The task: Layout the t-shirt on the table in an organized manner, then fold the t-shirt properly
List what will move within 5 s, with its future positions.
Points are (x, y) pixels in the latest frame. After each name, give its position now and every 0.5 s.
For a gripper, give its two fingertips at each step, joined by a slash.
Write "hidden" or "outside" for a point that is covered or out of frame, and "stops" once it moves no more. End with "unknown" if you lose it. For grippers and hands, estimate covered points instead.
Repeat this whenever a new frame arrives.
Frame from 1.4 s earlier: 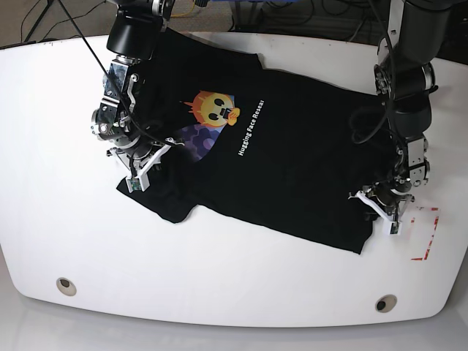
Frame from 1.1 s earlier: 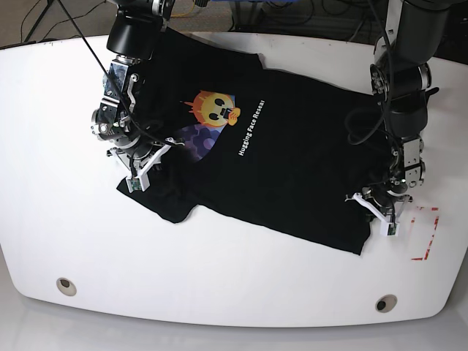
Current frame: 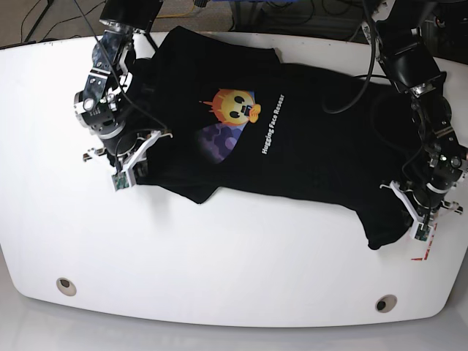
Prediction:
black printed t-shirt: (274, 128) (277, 210) (280, 291) (300, 309) (241, 214) (243, 170) (247, 170) (249, 162) (249, 161) (250, 156) (250, 155)
robot's left gripper: (406, 226)/(406, 226) (460, 321)/(459, 321) outside outside (423, 212)/(422, 212) (404, 154)/(404, 153) (419, 141)/(419, 141) (414, 126)/(414, 126) (416, 123)/(415, 123) (426, 120)/(410, 113) (434, 128)/(411, 118)
robot's right gripper: (144, 175)/(142, 175) (94, 273)/(91, 274) outside (53, 302)/(51, 302) (102, 175)/(101, 176) (118, 130)/(116, 130) (119, 117)/(117, 118) (122, 104)/(121, 105) (123, 101)/(122, 102) (132, 93)/(102, 103) (135, 99)/(95, 115)

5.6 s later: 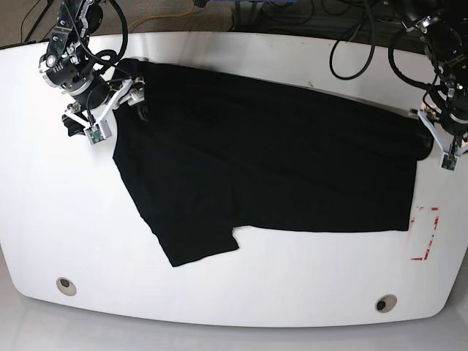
black printed t-shirt: (256, 159) (258, 159) (261, 159) (263, 159) (263, 159) (263, 159) (264, 159) (268, 159) (273, 159) (276, 159) (277, 159)
robot's left gripper: (452, 156)/(427, 148) (449, 165)/(432, 161) (450, 164)/(427, 158) (439, 194)/(417, 190) (410, 197)/(382, 190) (397, 183)/(371, 175) (393, 178)/(378, 174) (399, 182)/(396, 181) (417, 177)/(413, 176) (431, 162)/(427, 161) (436, 167)/(427, 165)
robot's right gripper: (146, 120)/(106, 136) (152, 135)/(120, 145) (166, 129)/(135, 141) (177, 126)/(146, 139) stops

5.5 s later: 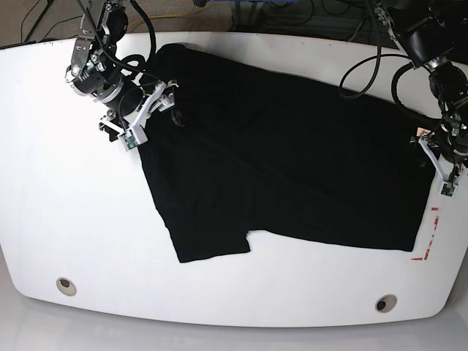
black printed t-shirt: (279, 158) (279, 158) (279, 158) (279, 158) (279, 158) (279, 158) (271, 150) (257, 137) (252, 130) (249, 128) (244, 128)
robot's left gripper: (453, 177)/(423, 168) (467, 188)/(436, 179) (424, 164)/(407, 158) (410, 150)/(395, 145) (406, 144)/(392, 140) (399, 142)/(393, 141) (395, 121)/(389, 119) (382, 100)/(375, 97) (380, 89)/(373, 87) (387, 93)/(365, 84) (401, 102)/(375, 92)
robot's right gripper: (183, 126)/(152, 141) (200, 122)/(170, 139) (219, 100)/(191, 119) (218, 89)/(190, 110) (213, 93)/(211, 94) (212, 93)/(210, 94) (184, 86)/(183, 87) (157, 78)/(155, 79) (143, 66)/(141, 66) (138, 67)/(136, 67) (135, 72)/(133, 73)

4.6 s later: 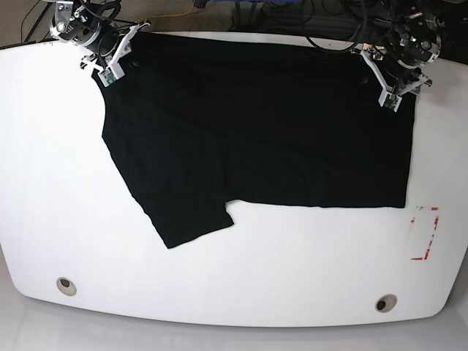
robot's left gripper: (390, 93)/(366, 84) (402, 106)/(377, 96) (423, 125)/(397, 115) (453, 166)/(426, 159) (437, 194)/(410, 186) (418, 210)/(392, 202) (416, 213)/(391, 207) (418, 213)/(394, 206) (419, 213)/(395, 206) (417, 211)/(393, 205) (425, 211)/(395, 208)
robot's right gripper: (138, 67)/(136, 67) (134, 73)/(132, 74) (131, 74)/(129, 75) (142, 82)/(126, 90) (143, 103)/(123, 112) (139, 158)/(119, 164) (131, 211)/(112, 214) (132, 205)/(116, 205) (149, 204)/(133, 204) (145, 203)/(143, 203) (145, 203)/(143, 203)

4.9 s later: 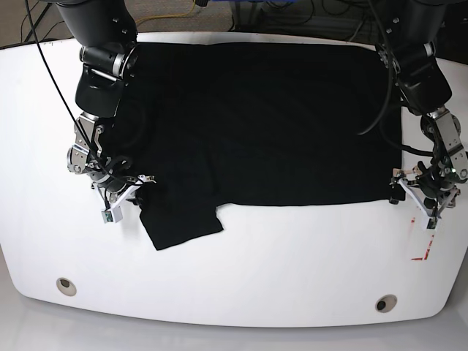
black printed t-shirt: (241, 129) (241, 129) (241, 129) (241, 129) (241, 130) (242, 130) (243, 132) (242, 125) (241, 114) (243, 103) (244, 99)
robot's left gripper: (423, 209)/(394, 204) (412, 203)/(383, 200) (406, 199)/(378, 198) (390, 201)/(374, 200) (381, 200)/(380, 200) (382, 202)/(381, 202) (387, 212)/(386, 212) (392, 200)/(391, 200) (396, 183)/(395, 183) (397, 160)/(396, 159) (398, 149)/(397, 149)
robot's right gripper: (145, 203)/(143, 203) (146, 203)/(144, 203) (146, 203)/(144, 203) (146, 203)/(144, 203) (146, 203)/(144, 203) (140, 210)/(138, 210) (128, 213)/(126, 213) (114, 199)/(113, 199) (111, 174)/(109, 174) (118, 146)/(116, 147) (120, 132)/(118, 133)

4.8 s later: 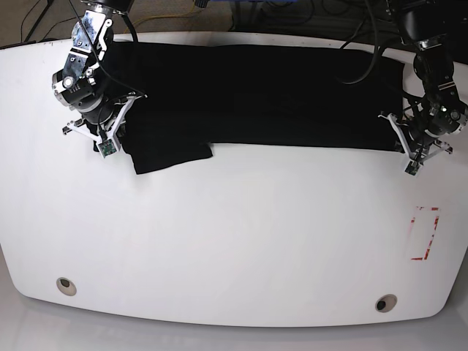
robot's left gripper: (398, 153)/(397, 153) (402, 148)/(394, 144) (417, 150)/(392, 137) (431, 170)/(404, 156) (432, 174)/(405, 160) (431, 174)/(404, 160) (431, 174)/(404, 160) (430, 174)/(403, 160) (421, 173)/(394, 158) stops
robot's right gripper: (120, 136)/(118, 137) (125, 127)/(113, 131) (124, 120)/(92, 131) (134, 152)/(101, 161) (152, 153)/(122, 161) (161, 160)/(133, 165) (161, 164)/(138, 167) (155, 164)/(153, 164) (172, 159)/(171, 160) (198, 121)/(197, 122) (202, 91)/(202, 93)

